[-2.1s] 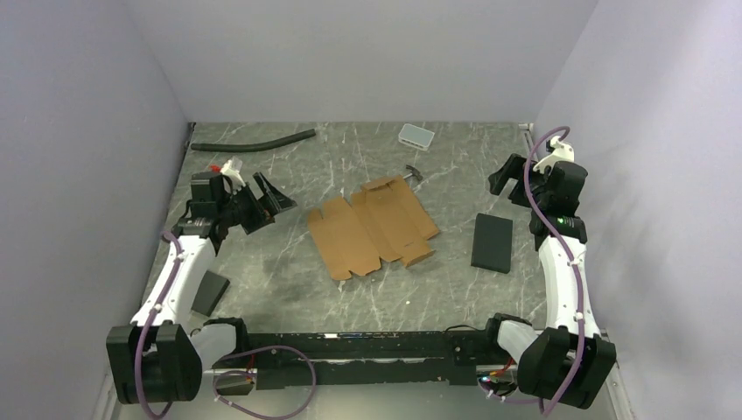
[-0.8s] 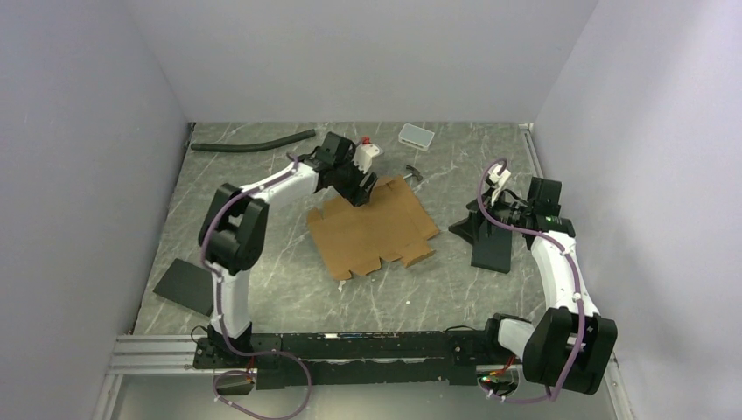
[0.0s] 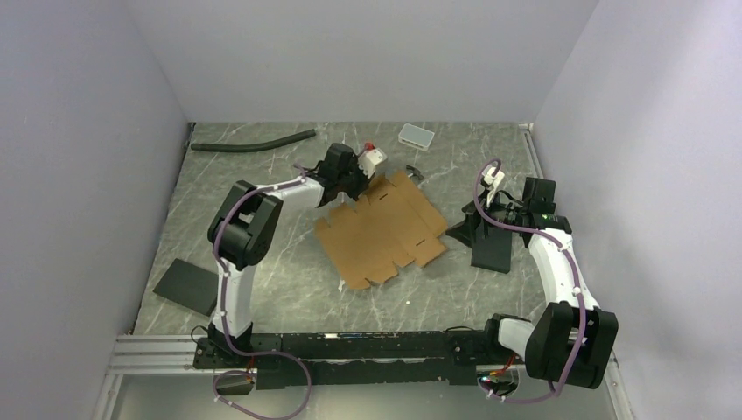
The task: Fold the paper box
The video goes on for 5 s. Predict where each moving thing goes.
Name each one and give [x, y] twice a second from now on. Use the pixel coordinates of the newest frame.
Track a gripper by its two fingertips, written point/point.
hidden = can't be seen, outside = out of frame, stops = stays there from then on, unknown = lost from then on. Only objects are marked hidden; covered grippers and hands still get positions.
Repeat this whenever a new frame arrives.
brown cardboard box blank: [381, 231] [388, 237] [390, 241] [389, 245] [404, 239] [418, 230] [421, 237] [421, 240] [422, 246] [423, 253] [422, 256]
robot's left gripper: [369, 187]/[369, 187] [371, 186]/[371, 186] [368, 199]/[368, 199] [363, 200]/[363, 200] [358, 198]/[362, 201] [325, 201]/[343, 208] [338, 214]/[353, 220] [353, 212]/[367, 220] [363, 214]/[374, 226] [372, 212]/[381, 228] [374, 216]/[383, 233]
robot's right gripper: [446, 230]/[462, 209] [443, 231]/[458, 211] [432, 217]/[445, 201] [425, 220]/[428, 216] [437, 203]/[437, 203] [441, 199]/[442, 199] [440, 203]/[441, 203] [439, 210]/[439, 210] [439, 213]/[439, 212] [439, 220]/[439, 219] [438, 219]/[439, 218]

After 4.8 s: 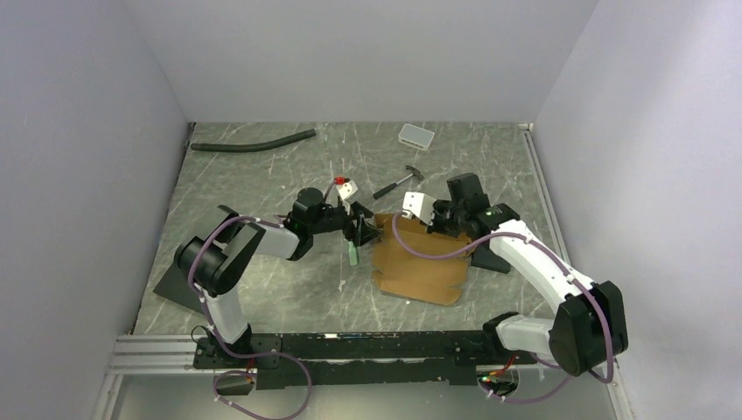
brown cardboard box blank: [422, 256] [422, 254] [422, 253] [421, 256] [417, 253] [414, 252] [409, 250] [407, 249] [405, 248] [405, 240] [406, 237]
robot's left gripper: [374, 216]/[383, 233] [373, 216]/[383, 232] [371, 213]/[383, 228] [372, 194]/[383, 210] [381, 199]/[391, 217] [384, 197]/[393, 211] [389, 201]/[390, 203] [386, 200]/[386, 200] [384, 200]/[384, 200] [370, 186]/[377, 194] [344, 195]/[356, 208]
robot's right gripper: [437, 222]/[437, 222] [441, 216]/[441, 215] [442, 215]/[442, 214] [440, 221]/[441, 218] [435, 219]/[436, 217] [430, 214]/[430, 213] [427, 212]/[427, 212] [436, 215]/[439, 209] [438, 214]/[438, 213] [437, 203]/[438, 203] [438, 208]/[438, 207]

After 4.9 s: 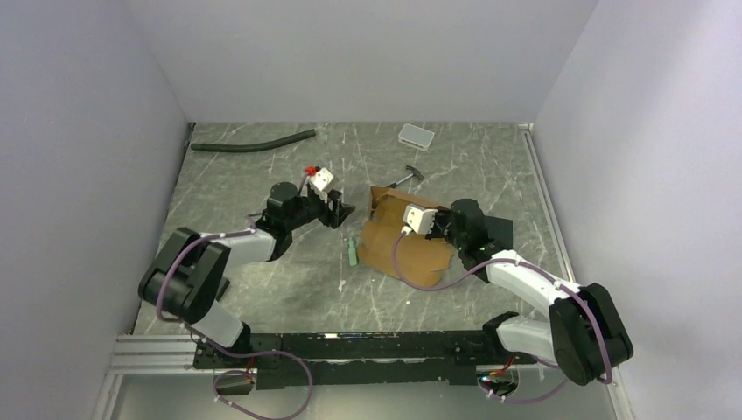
robot's left gripper: [342, 195]/[355, 207] [353, 188]/[363, 204] [366, 186]/[371, 203] [372, 193]/[374, 208] [373, 198]/[374, 212] [372, 200]/[374, 212] [373, 203]/[375, 214] [380, 213]/[383, 223] [383, 212]/[387, 217] [382, 210]/[382, 210] [376, 208]/[380, 210]
robot's right gripper: [438, 208]/[438, 207] [438, 208]/[439, 207] [438, 208]/[438, 208] [438, 208]/[438, 208] [438, 208]/[438, 208] [438, 209]/[438, 208] [438, 209]/[438, 208] [434, 211]/[434, 210] [434, 213]/[434, 212] [429, 218]/[429, 215] [417, 235]/[419, 225]

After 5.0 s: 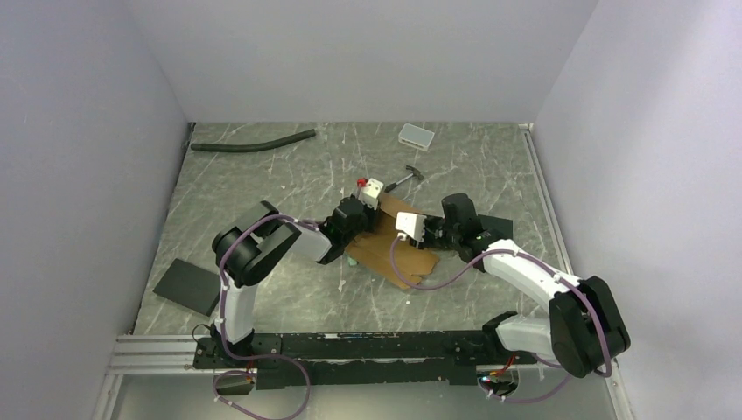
robot's left gripper: [376, 207]/[380, 209] [381, 204]/[381, 204] [378, 203]/[383, 205] [370, 202]/[386, 210] [342, 206]/[363, 208] [321, 248]/[345, 243] [326, 223]/[349, 225] [351, 180]/[369, 197] [367, 194]/[384, 211] [369, 189]/[379, 197] [369, 197]/[369, 197]
robot's right gripper: [417, 235]/[419, 225] [418, 239]/[423, 219] [422, 233]/[433, 206] [424, 233]/[436, 207] [416, 233]/[429, 206] [412, 224]/[426, 197] [418, 221]/[434, 196] [436, 216]/[454, 195] [432, 218]/[450, 199] stops

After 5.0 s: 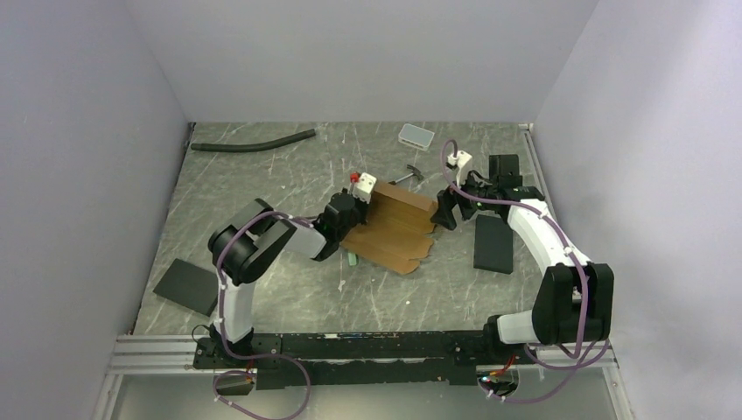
brown cardboard box blank: [391, 227] [386, 229] [385, 230] [387, 231] [389, 232] [391, 234] [392, 235] [397, 235] [402, 235] [412, 236] [408, 235]
robot's left gripper: [367, 197]/[367, 197] [357, 204]/[357, 204] [357, 205]/[357, 205] [358, 205]/[358, 205] [360, 208]/[360, 208] [361, 210]/[361, 210] [362, 212]/[362, 212] [364, 214]/[364, 214] [368, 217]/[368, 217] stops
robot's right gripper: [431, 219]/[449, 200] [449, 215]/[466, 200] [443, 221]/[452, 209] [426, 222]/[431, 206] [426, 230]/[432, 214] [422, 225]/[429, 211] [422, 225]/[430, 214] [425, 216]/[437, 209] [422, 205]/[433, 198] [431, 197]/[432, 196] [420, 205]/[431, 197]

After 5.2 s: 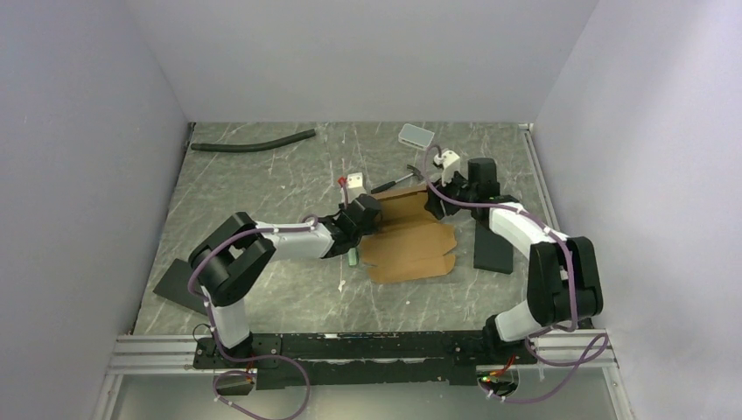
brown cardboard box blank: [406, 234] [409, 233] [416, 231] [419, 232] [421, 236] [419, 238] [417, 240] [419, 240] stops

